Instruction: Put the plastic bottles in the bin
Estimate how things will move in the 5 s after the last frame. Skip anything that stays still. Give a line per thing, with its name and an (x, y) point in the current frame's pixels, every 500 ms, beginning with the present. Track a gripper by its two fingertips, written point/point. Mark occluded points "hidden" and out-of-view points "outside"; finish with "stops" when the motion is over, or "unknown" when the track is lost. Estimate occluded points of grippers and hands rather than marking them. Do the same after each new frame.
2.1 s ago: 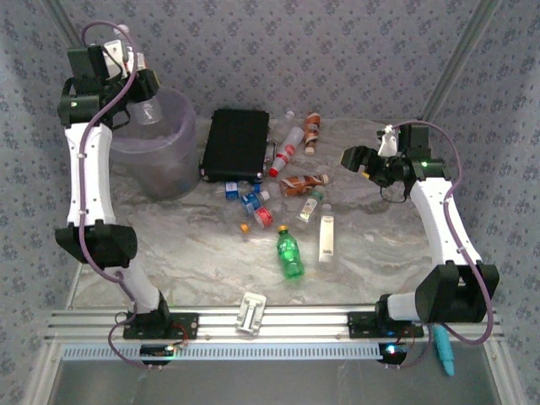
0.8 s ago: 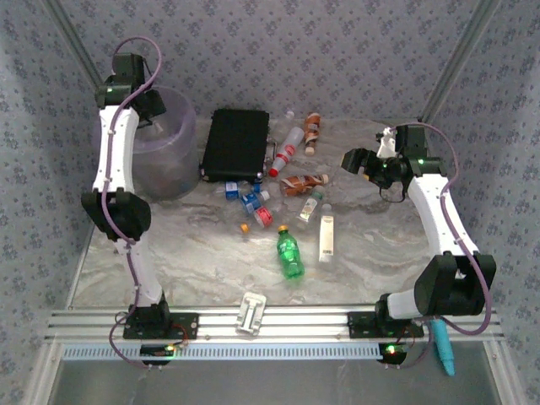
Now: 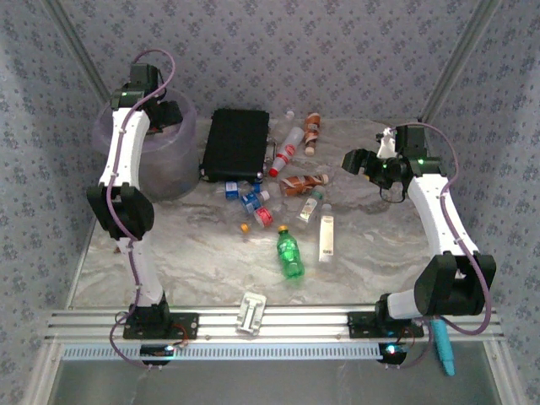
clear bottle with cream label: (327, 237) (327, 237) (327, 237) (327, 237) (327, 237) (311, 196) (295, 155) (292, 154) (293, 152) (285, 142) (220, 120)
robot's left gripper: (149, 128)/(173, 119) (147, 122)/(173, 114) (134, 106)/(168, 99) (184, 142)/(218, 138) (225, 163)/(253, 155) (246, 148)/(268, 138) (281, 156)/(298, 145) (290, 158)/(301, 150) (290, 155)/(300, 148) (286, 141)/(295, 135) (204, 76)/(215, 69)
robot's right gripper: (345, 165)/(365, 175) (333, 182)/(357, 190) (315, 248)/(342, 253) (316, 253)/(340, 258) (324, 254)/(341, 257) (314, 202)/(329, 205) (287, 178)/(299, 178) (283, 175)/(293, 175) (284, 174)/(301, 174) (317, 162)/(336, 164) (325, 171)/(344, 175)

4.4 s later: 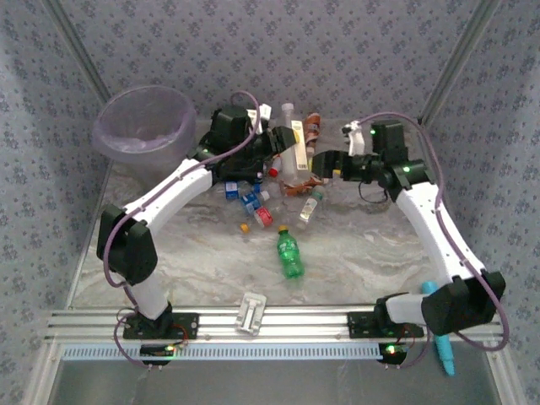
clear bottle with cream label: (294, 145) (229, 123) (164, 101) (140, 98) (155, 120) (160, 136) (162, 142) hidden (162, 142) stops
robot's left gripper: (288, 145)/(297, 139) (226, 84)/(236, 78) (120, 82)/(132, 73) (134, 105)/(146, 97) (153, 133)/(165, 126) (149, 135)/(171, 124) (145, 126)/(167, 114) (147, 106)/(179, 101) (215, 155)/(245, 157) (233, 165)/(260, 163) (246, 167)/(272, 163)
robot's right gripper: (310, 165)/(329, 167) (325, 170)/(344, 174) (326, 178)/(344, 182) (328, 182)/(347, 187) (330, 182)/(349, 188) (330, 182)/(349, 188) (332, 183)/(352, 191) (317, 196)/(336, 210) (309, 183)/(325, 195) (309, 189)/(320, 197) (326, 185)/(333, 192)

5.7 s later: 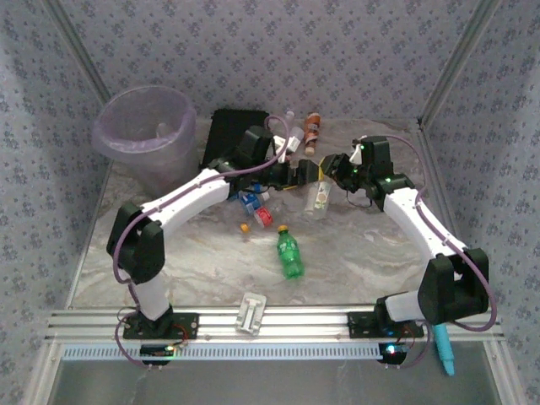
clear bottle with green neck band: (320, 192) (317, 188) (314, 183) (264, 141) (213, 99) (149, 81) (157, 110) (165, 122) (168, 127) stops
robot's left gripper: (302, 183)/(321, 177) (305, 188)/(323, 183) (310, 185)/(322, 181) (295, 162)/(307, 159) (214, 98)/(228, 93) (131, 89)/(143, 77) (157, 118)/(170, 108) (159, 133)/(177, 120) (155, 125)/(176, 111) (147, 114)/(176, 103) (157, 111)/(181, 97)
robot's right gripper: (322, 166)/(328, 171) (316, 159)/(321, 165) (315, 152)/(326, 166) (359, 147)/(372, 165) (357, 172)/(371, 190) (356, 180)/(371, 197) (356, 185)/(371, 201) (356, 186)/(371, 202) (354, 186)/(370, 203) (318, 212)/(342, 221) (288, 264)/(313, 257)

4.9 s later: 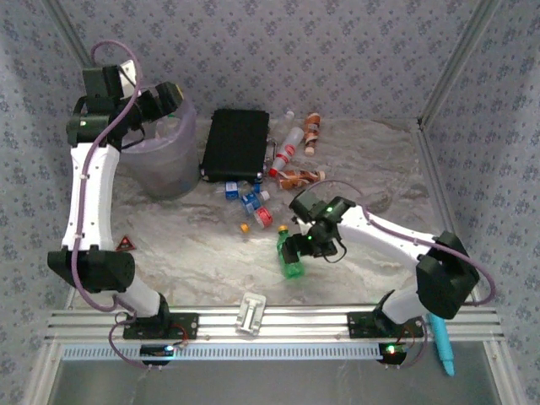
green bottle with yellow cap: (289, 253) (289, 253) (300, 221) (311, 188) (293, 162) (280, 152) (277, 148) (236, 108) (187, 104) (138, 111) (135, 118)
robot's left gripper: (151, 108)/(176, 95) (165, 119)/(188, 105) (175, 124)/(196, 109) (217, 134)/(236, 120) (256, 152)/(272, 140) (277, 156)/(288, 147) (277, 154)/(287, 147) (246, 120)/(258, 114) (131, 86)/(149, 79) (124, 121)/(141, 116) (120, 138)/(147, 133)
robot's right gripper: (290, 259)/(316, 255) (284, 276)/(307, 268) (292, 271)/(310, 265) (303, 212)/(320, 210) (280, 180)/(292, 174) (270, 176)/(281, 171) (270, 174)/(285, 167) (300, 166)/(321, 160) (307, 176)/(329, 174) (310, 188)/(333, 187) (315, 189)/(338, 189)

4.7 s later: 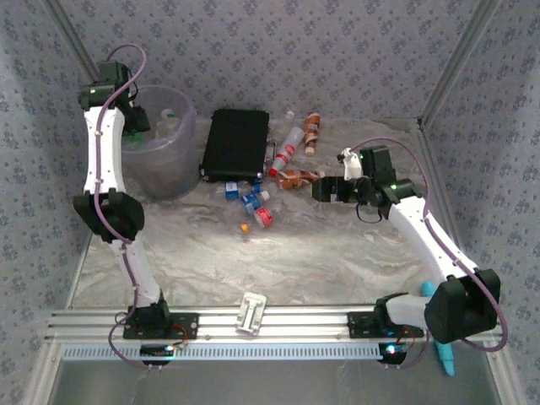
green bottle with yellow cap: (129, 116) (139, 120) (147, 131) (148, 130) (148, 132) (148, 132) (148, 132) (148, 132) hidden (148, 132) (148, 132)
white bottle with red cap and label: (287, 151) (287, 151) (287, 151) (287, 151) (287, 151) (287, 150) (288, 149) (292, 145) (304, 134) (297, 138) (288, 141)
robot's left gripper: (123, 133)/(140, 129) (120, 136)/(146, 130) (134, 148)/(146, 145) (130, 133)/(149, 128) (114, 129)/(136, 123) (91, 145)/(109, 131) (100, 146)/(116, 131) (106, 146)/(122, 131) (164, 132)/(181, 120) (232, 125)/(249, 110) (269, 134)/(285, 120)
robot's right gripper: (313, 189)/(336, 189) (315, 189)/(338, 190) (316, 188)/(338, 189) (319, 173)/(342, 178) (300, 149)/(317, 155) (285, 153)/(303, 159) (277, 154)/(296, 160) (276, 161)/(289, 166) (295, 154)/(304, 157) (298, 157)/(305, 158) (288, 165)/(292, 164)

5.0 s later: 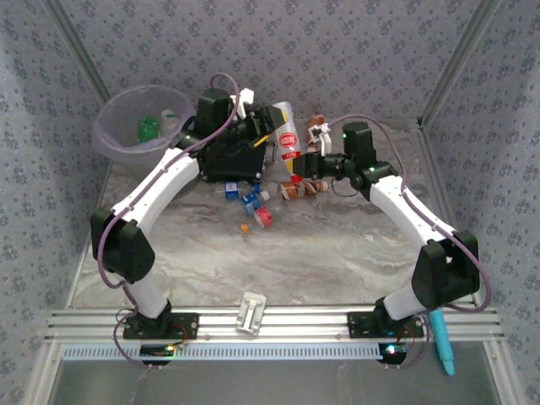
white bottle with red cap and label: (288, 141) (281, 143) (234, 128) (161, 102) (116, 94) (121, 112) (125, 125) (126, 130) (126, 133) stops
robot's left gripper: (269, 134)/(285, 120) (279, 130)/(287, 123) (275, 115)/(281, 109) (149, 54)/(158, 47) (87, 65)/(101, 60) (105, 106)/(124, 102) (102, 98)/(128, 93) (111, 81)/(118, 79) (120, 105)/(125, 103) (107, 89)/(129, 82) (157, 100)/(188, 97)
robot's right gripper: (288, 165)/(292, 164) (280, 170)/(284, 168) (277, 166)/(289, 162) (293, 163)/(307, 161) (302, 172)/(315, 173) (308, 174)/(322, 176) (310, 175)/(324, 176) (310, 176)/(324, 178) (310, 177)/(324, 178) (321, 171)/(340, 177) (325, 161)/(350, 171)

